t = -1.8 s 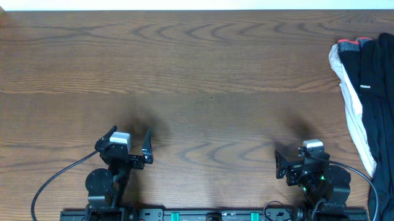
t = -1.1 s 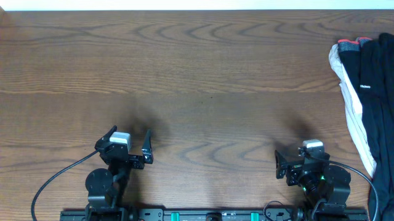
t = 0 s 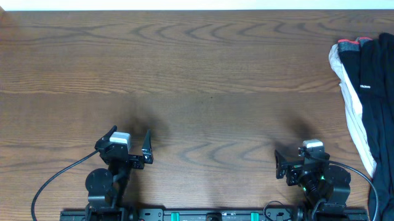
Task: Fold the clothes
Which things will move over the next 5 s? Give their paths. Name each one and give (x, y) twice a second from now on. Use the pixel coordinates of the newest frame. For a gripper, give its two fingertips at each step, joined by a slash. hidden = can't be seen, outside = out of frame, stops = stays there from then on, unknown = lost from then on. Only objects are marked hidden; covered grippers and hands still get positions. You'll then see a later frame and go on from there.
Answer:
black polo shirt with white logo: (379, 104) (379, 104) (379, 104) (379, 104) (379, 104) (379, 104) (379, 104) (378, 103) (376, 100) (353, 97) (287, 111)
dark leggings with red-trimmed waistband: (372, 120) (372, 120) (372, 120) (372, 120) (372, 120) (372, 120) (372, 120) (372, 120) (372, 120) (364, 120) (351, 122)
robot's left gripper: (117, 126)/(149, 130) (117, 126)/(149, 130) (126, 127)/(156, 133) (124, 115)/(155, 117) (118, 90)/(151, 91) (119, 97)/(152, 98) (119, 97)/(152, 98) (119, 97)/(152, 98) (119, 97)/(152, 98) (101, 91)/(138, 91) (75, 96)/(117, 92)
robot's right gripper: (277, 151)/(307, 147) (277, 151)/(307, 147) (275, 132)/(307, 119) (278, 104)/(305, 96) (275, 76)/(301, 77) (356, 51)/(384, 66) (362, 57)/(382, 70) (363, 72)/(370, 78) (360, 64)/(360, 64) (294, 31)/(294, 31) (181, 80)/(181, 80)

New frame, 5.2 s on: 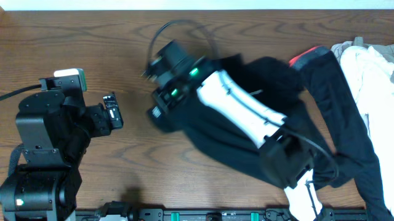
black polo shirt with white logo: (254, 122) (241, 124) (239, 124) (239, 124) (239, 124) (220, 117) (188, 101) (188, 101) (188, 101) (186, 97) (184, 93)
robot's left gripper: (70, 97)/(113, 92) (76, 99)/(117, 95) (141, 92)/(169, 96) (179, 69)/(198, 77) (195, 76)/(204, 79) (163, 66)/(163, 66) (111, 72)/(115, 71) (102, 77)/(114, 74) (109, 85)/(124, 80) (119, 104)/(136, 99) (121, 109)/(138, 103)
robot's right gripper: (153, 109)/(153, 109) (173, 87)/(186, 79) (240, 60)/(257, 63) (246, 63)/(263, 67) (247, 65)/(263, 69) (249, 66)/(266, 69) (255, 66)/(274, 69) (265, 96)/(282, 97) (266, 104)/(274, 104) (269, 99)/(269, 99) (298, 49)/(302, 50)

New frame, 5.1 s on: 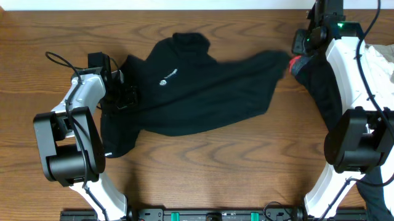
black polo shirt with white logo: (183, 92) (183, 92) (183, 92) (183, 93) (183, 93) (183, 94) (183, 94) (182, 95) (180, 98) stops
robot's left gripper: (120, 109)/(138, 103) (121, 108)/(140, 102) (114, 96)/(136, 90) (111, 98)/(134, 91) (113, 114)/(137, 106) (114, 116)/(137, 108) (113, 114)/(137, 106) (113, 114)/(137, 107) (113, 114)/(137, 107) (113, 113)/(137, 106) (116, 128)/(139, 119)
robot's right gripper: (294, 46)/(308, 48) (280, 79)/(290, 81) (252, 114)/(257, 114) (251, 112)/(255, 113) (246, 124)/(260, 125) (251, 124)/(251, 124) (256, 105)/(256, 105) (242, 90)/(242, 90) (257, 131)/(257, 131) (237, 80)/(241, 80) (241, 89)/(254, 92)

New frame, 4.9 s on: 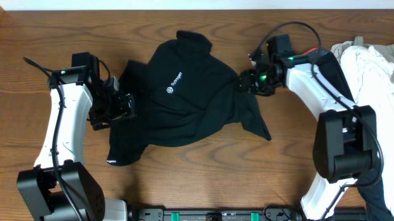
black polo shirt with white logo: (180, 100) (180, 100) (181, 100) (180, 96) (179, 89) (176, 88) (172, 90) (172, 90) (172, 90) (173, 90) (175, 90)
robot's left gripper: (114, 123)/(138, 115) (131, 152)/(149, 144) (135, 155)/(143, 152) (127, 120)/(128, 119) (110, 90)/(111, 89) (106, 80)/(107, 80) stops
robot's right gripper: (236, 88)/(249, 91) (254, 81)/(268, 84) (254, 83)/(268, 86) (256, 87)/(270, 90) (237, 105)/(252, 103) (211, 120)/(226, 112) (208, 132)/(218, 127) (211, 126)/(222, 121) (200, 138)/(210, 132) (196, 139)/(204, 135) (220, 122)/(220, 122)

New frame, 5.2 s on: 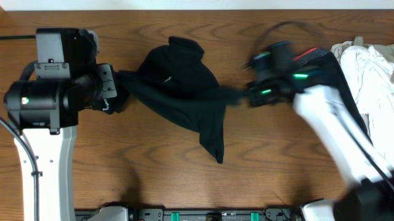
black polo shirt with white logo: (176, 90) (200, 95) (185, 106) (208, 104) (208, 91) (189, 118) (211, 105) (206, 104) stops
robot's left gripper: (103, 75)/(104, 75) (99, 65)/(100, 65) (68, 93)/(70, 93) (98, 64)/(99, 64) (93, 74)/(95, 74) (75, 98)/(76, 99) (123, 28)/(124, 28) (125, 30)/(151, 34) (93, 51)/(128, 53) (97, 88)/(123, 78) (118, 98)/(137, 91)
robot's right gripper: (254, 91)/(254, 91) (300, 64)/(300, 64) (340, 30)/(340, 30) (327, 24)/(327, 24) (332, 33)/(332, 33) (347, 70)/(347, 70) (314, 33)/(314, 33) (284, 31)/(297, 35) (277, 56)/(291, 58) (243, 74)/(258, 73) (243, 96)/(253, 96)

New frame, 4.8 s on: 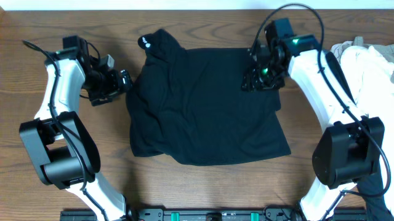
black polo shirt with white logo: (204, 105) (204, 105) (205, 105) (196, 103) (192, 101) (192, 102) (193, 102) (192, 102) (190, 102) (184, 95) (181, 88)
robot's left gripper: (113, 98)/(136, 89) (119, 95)/(136, 89) (138, 89)/(140, 88) (101, 86)/(102, 86) (77, 93)/(102, 85) (92, 104)/(112, 96) (116, 119)/(137, 114) (140, 146)/(160, 142) (140, 148)/(160, 143) (152, 149)/(172, 148) (172, 143)/(192, 146)
robot's right gripper: (242, 88)/(256, 88) (243, 104)/(250, 105) (247, 115)/(249, 115) (254, 118)/(255, 118) (252, 118)/(256, 119) (256, 111)/(266, 112) (263, 113)/(277, 116) (255, 147)/(269, 152) (259, 145)/(259, 145) (261, 105)/(261, 105) (275, 80)/(275, 80)

